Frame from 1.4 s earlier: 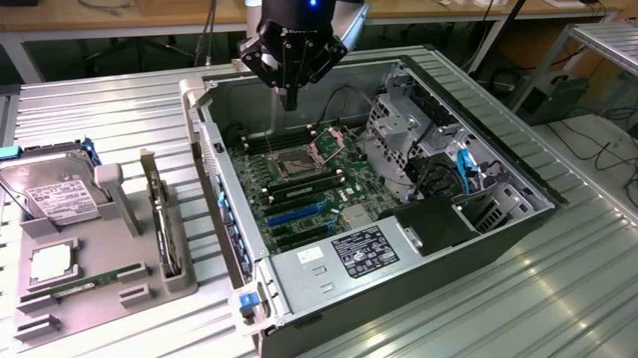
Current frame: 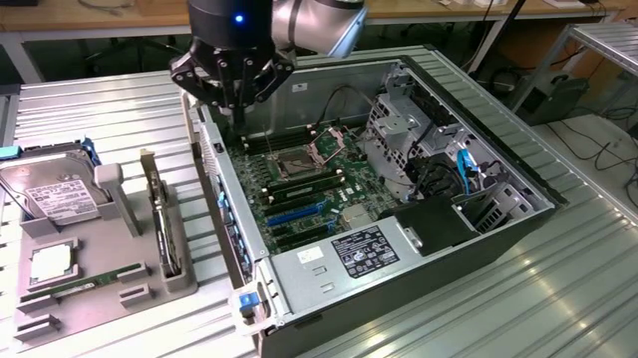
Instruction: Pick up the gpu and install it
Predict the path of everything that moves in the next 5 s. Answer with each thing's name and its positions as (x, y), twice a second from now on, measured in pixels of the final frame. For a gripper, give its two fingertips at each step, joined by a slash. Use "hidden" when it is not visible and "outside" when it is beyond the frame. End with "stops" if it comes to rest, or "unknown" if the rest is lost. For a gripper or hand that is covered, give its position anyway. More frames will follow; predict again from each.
gripper: (236, 127)/(236, 127) (208, 139)/(208, 139) (189, 147)/(188, 147) (170, 156)/(170, 156) (152, 166)/(152, 166) (144, 172)/(143, 173) (144, 173)/(143, 173) (144, 173)/(143, 173) (148, 172)/(140, 173) (160, 169)/(125, 175) (161, 178)/(127, 184)

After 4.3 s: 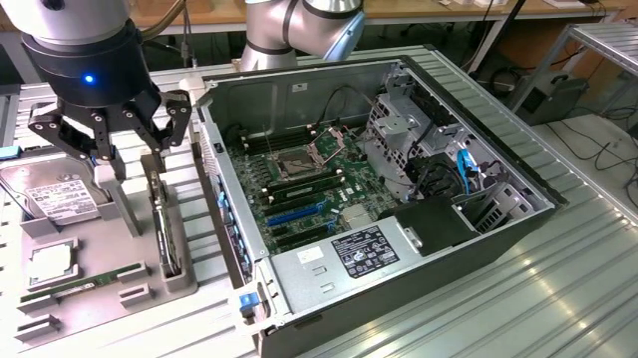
gripper: (161, 169)/(126, 175) (160, 174)/(125, 180) (163, 183)/(128, 190) (165, 190)/(131, 197) (166, 195)/(133, 202) (168, 201)/(136, 208) (170, 205)/(138, 212) (172, 209)/(140, 215) (173, 214)/(142, 220) (174, 218)/(144, 223) (175, 219)/(145, 225)

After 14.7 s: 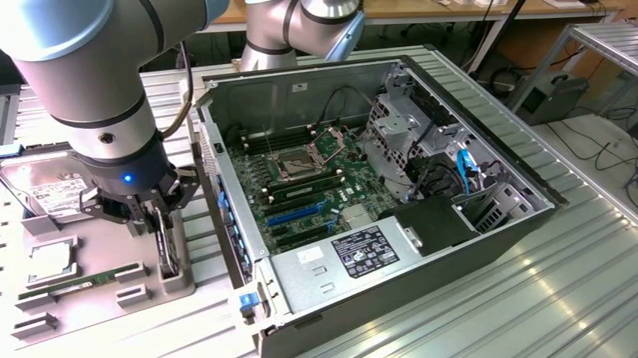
graphics card: (161, 222) (160, 219) (158, 215) (155, 209) (153, 203) (150, 191) (151, 174) (155, 158) (171, 148) (187, 137) (208, 133)
gripper: (167, 225)/(155, 229) (166, 222)/(153, 226) (164, 216)/(151, 220) (161, 208)/(148, 212) (158, 199)/(144, 202) (155, 181)/(140, 185) (156, 165)/(140, 168) (163, 148)/(147, 151) (177, 137)/(161, 141) (198, 128)/(182, 131) (215, 123)/(199, 126)

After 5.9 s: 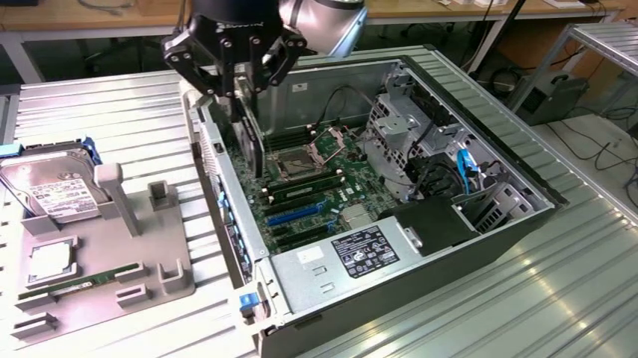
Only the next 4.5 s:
graphics card: (247, 127) (267, 128) (287, 129) (307, 129) (316, 131) (321, 132) (327, 134) stops
gripper: (249, 115)/(235, 118) (268, 111)/(254, 114) (287, 110)/(274, 112) (308, 112)/(296, 114) (323, 114)/(311, 116) (330, 116)/(318, 118) stops

